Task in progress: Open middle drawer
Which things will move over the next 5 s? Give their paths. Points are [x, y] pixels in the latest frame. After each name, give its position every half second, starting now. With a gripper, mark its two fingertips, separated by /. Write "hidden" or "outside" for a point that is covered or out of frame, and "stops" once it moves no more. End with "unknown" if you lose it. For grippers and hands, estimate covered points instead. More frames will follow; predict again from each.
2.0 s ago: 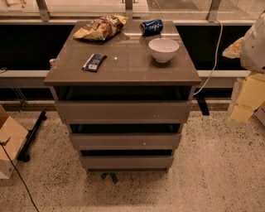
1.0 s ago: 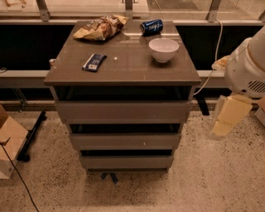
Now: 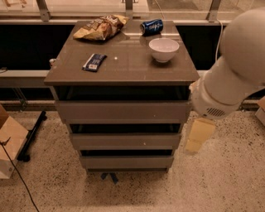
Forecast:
robot gripper: [189, 153]/[190, 87] [174, 164]/[179, 107] [168, 168]/[174, 116] [162, 168]/[170, 119] [154, 167]/[163, 122] [149, 167]/[159, 125] [148, 167]/[160, 129] [147, 164]/[160, 130] [145, 161]/[157, 129] [142, 158]/[153, 128] [139, 155]/[150, 129]

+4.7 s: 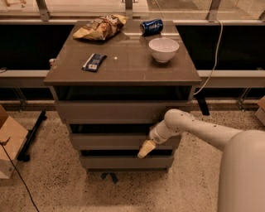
gray middle drawer: [125, 138] [125, 138] [125, 140] [125, 142] [125, 142] [125, 142] [125, 142] [125, 143] [125, 147] [125, 149] [125, 150]
robot gripper: [140, 156]/[151, 128] [139, 154]/[149, 129] [140, 152]/[147, 133] [142, 150]/[145, 140] [142, 155]/[147, 137] [140, 161]/[150, 133] [141, 161]/[150, 136] [144, 158]/[150, 142] [147, 159]/[150, 148] [147, 163]/[151, 152] [147, 172]/[154, 152]

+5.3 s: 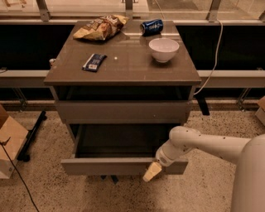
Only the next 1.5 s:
gray middle drawer: [125, 151] [125, 154] [124, 161] [124, 163]
robot gripper: [146, 179]/[157, 151] [147, 185]/[159, 156] [148, 197]/[161, 166] [150, 204]/[164, 173]

